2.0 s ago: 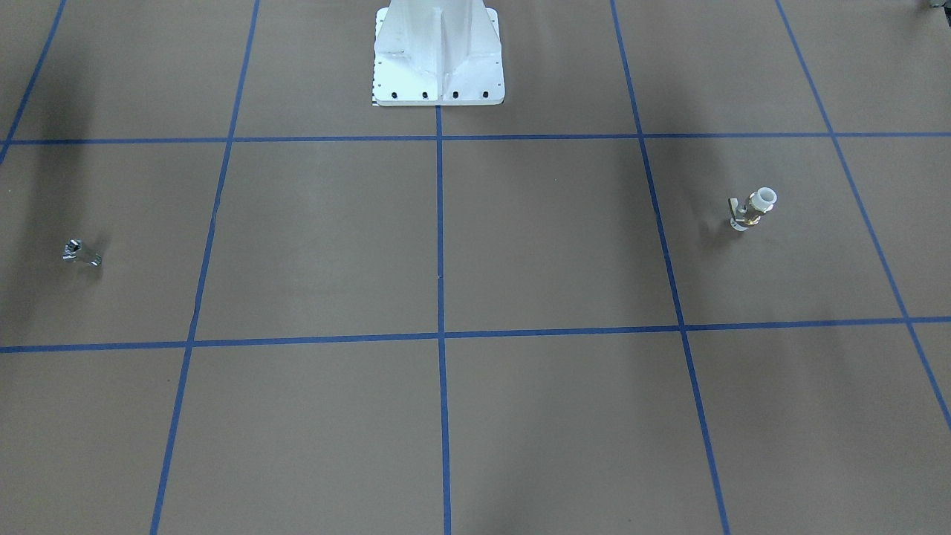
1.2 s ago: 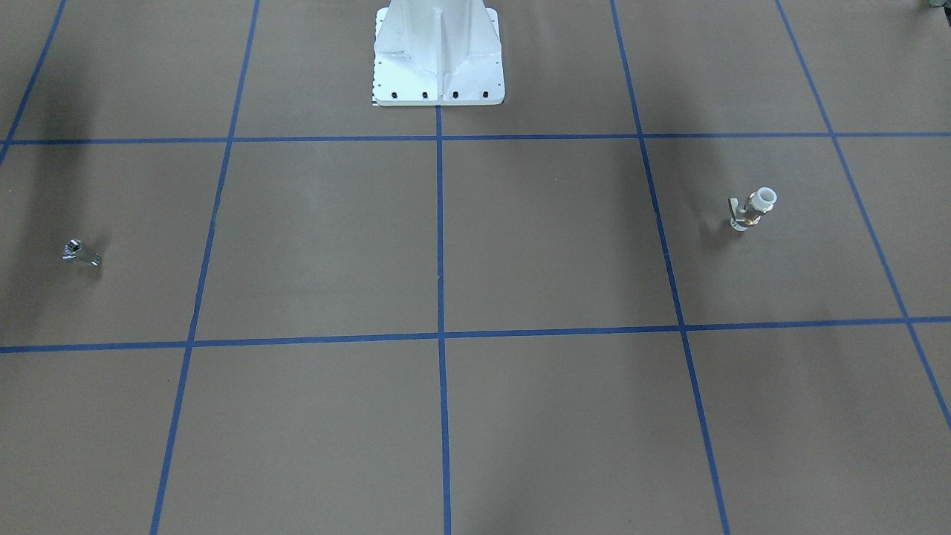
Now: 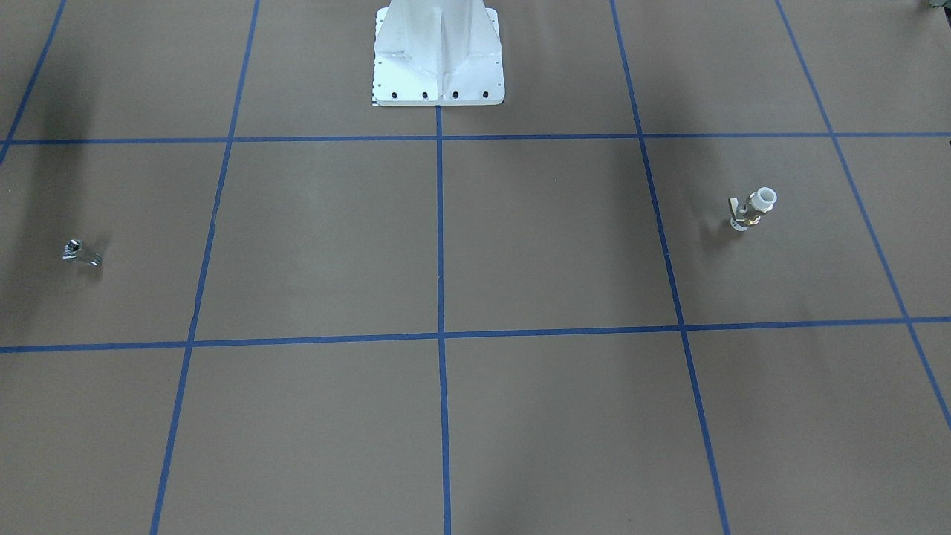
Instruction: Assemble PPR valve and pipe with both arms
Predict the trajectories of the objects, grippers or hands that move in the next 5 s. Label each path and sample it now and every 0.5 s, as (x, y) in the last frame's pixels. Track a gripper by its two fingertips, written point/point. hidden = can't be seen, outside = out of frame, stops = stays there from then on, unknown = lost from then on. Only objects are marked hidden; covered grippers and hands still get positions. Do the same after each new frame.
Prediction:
white PPR valve with brass body: (752, 210) (752, 210) (752, 210) (752, 210) (752, 210) (752, 210) (751, 210) (750, 210) (688, 204) (619, 198) (530, 219)
robot's left gripper: outside outside outside/(912, 165) (863, 191)/(810, 188) (805, 195)/(754, 192) (790, 195)/(743, 191) (785, 199)/(743, 196) (771, 202)/(749, 200) (758, 196)/(738, 194) (663, 193)/(642, 192) (527, 191)/(505, 192)

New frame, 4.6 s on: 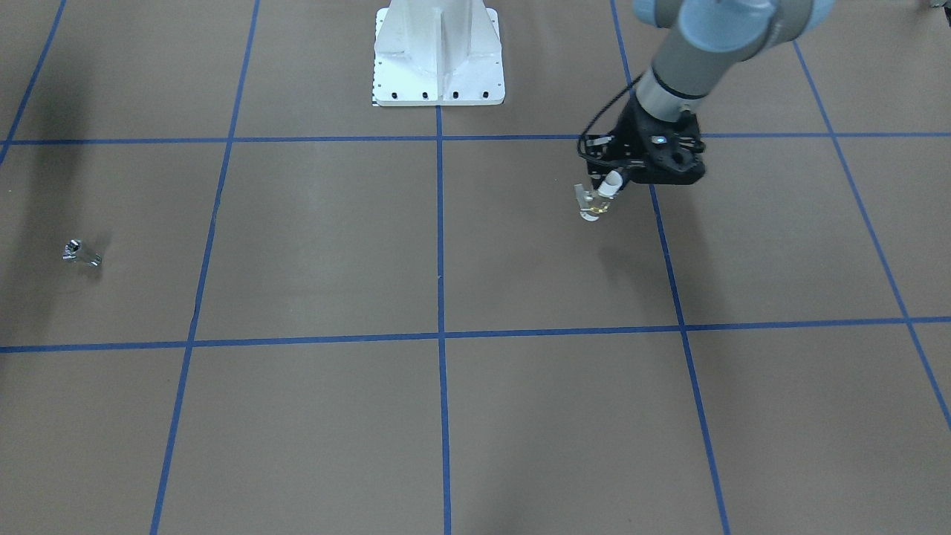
white PPR valve with brass body: (599, 196) (502, 228) (439, 254) (438, 269) (437, 278) stops
robot's left gripper: (619, 187)/(598, 187) (497, 203)/(475, 204) (448, 249)/(426, 251) (448, 264)/(427, 267) (450, 266)/(429, 269) (450, 267)/(429, 269) (450, 267)/(428, 269) (450, 268)/(429, 270) (452, 268)/(428, 271) (465, 260)/(410, 267) (521, 225)/(465, 226)

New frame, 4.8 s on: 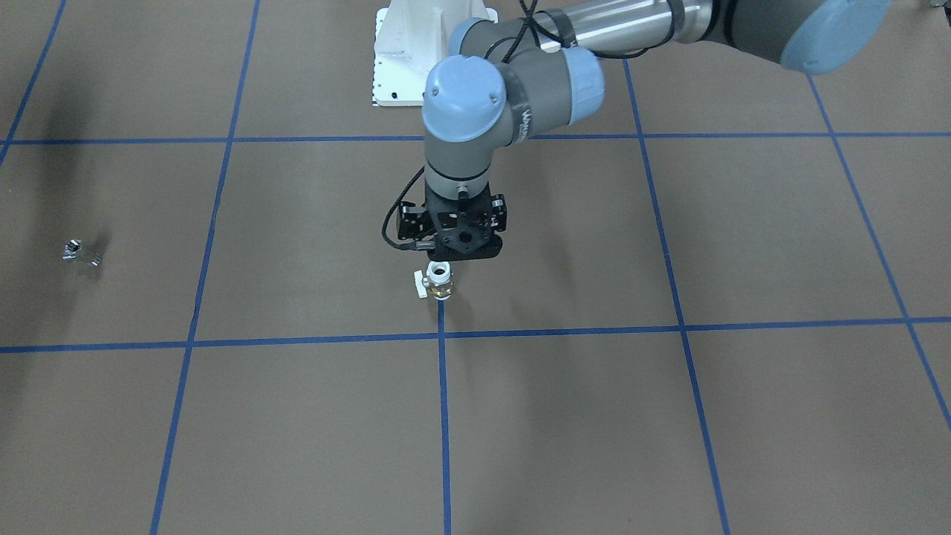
small chrome pipe fitting: (80, 253) (80, 253) (80, 253) (80, 253) (80, 253) (80, 253) (118, 254) (188, 256) (258, 259) (350, 254) (417, 248)
robot's left gripper: (479, 243)/(423, 247) (583, 207)/(526, 203) (622, 192)/(565, 187) (626, 192)/(568, 188) (626, 193)/(568, 188) (626, 193)/(568, 189) (626, 193)/(568, 189) (632, 193)/(574, 188) (671, 196)/(612, 190) (695, 200)/(636, 193) (704, 202)/(645, 195)
robot's right gripper: outside (38, 218)/outside (74, 247)/(20, 247) (86, 255)/(35, 254) (88, 255)/(42, 254) (89, 255)/(48, 254) (81, 255)/(65, 255) (109, 253)/(91, 253) (218, 262)/(199, 259) (375, 257)/(357, 251) (430, 250)/(412, 245)

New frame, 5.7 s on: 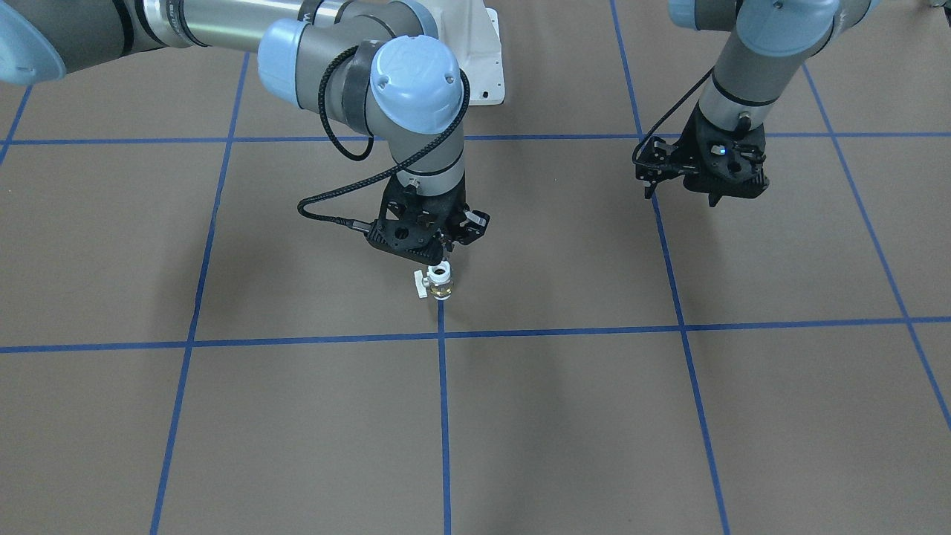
robot's right gripper: (449, 253)/(432, 248) (449, 260)/(431, 255) (450, 268)/(432, 263) (448, 267)/(431, 262) (442, 268)/(425, 263) (444, 267)/(427, 262) (443, 267)/(426, 261) (442, 267)/(425, 262) (441, 269)/(424, 264) (442, 270)/(425, 265) (455, 273)/(414, 259)

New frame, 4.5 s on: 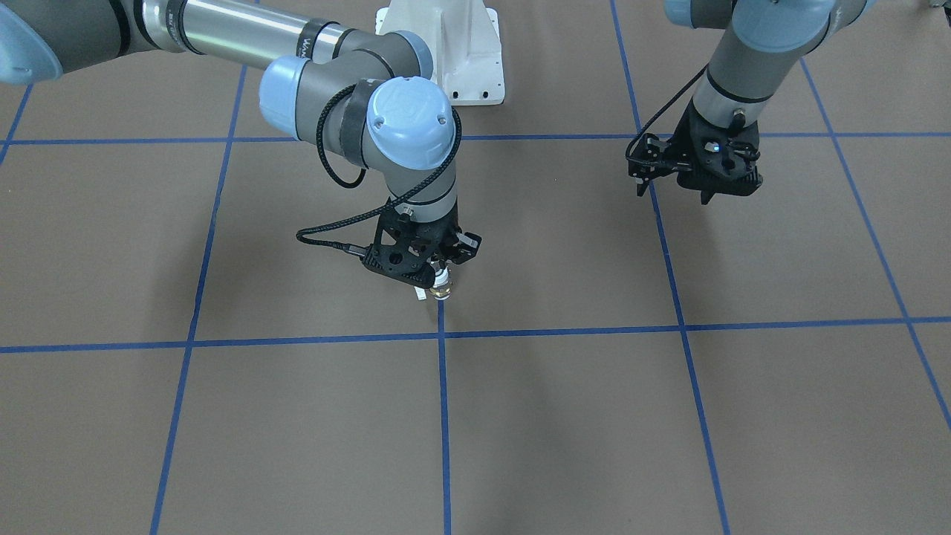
robot's left gripper: (702, 201)/(643, 193) (702, 200)/(642, 191) (699, 196)/(640, 187) (719, 195)/(658, 186) (810, 187)/(747, 175) (906, 177)/(841, 163) (945, 170)/(884, 159) outside/(928, 170) outside/(928, 168) outside/(923, 165) outside/(921, 165)
robot's right gripper: (442, 270)/(425, 265) (455, 273)/(414, 259) (461, 265)/(404, 248) (328, 240)/(270, 230) (116, 246)/(47, 245) outside outside outside outside outside outside

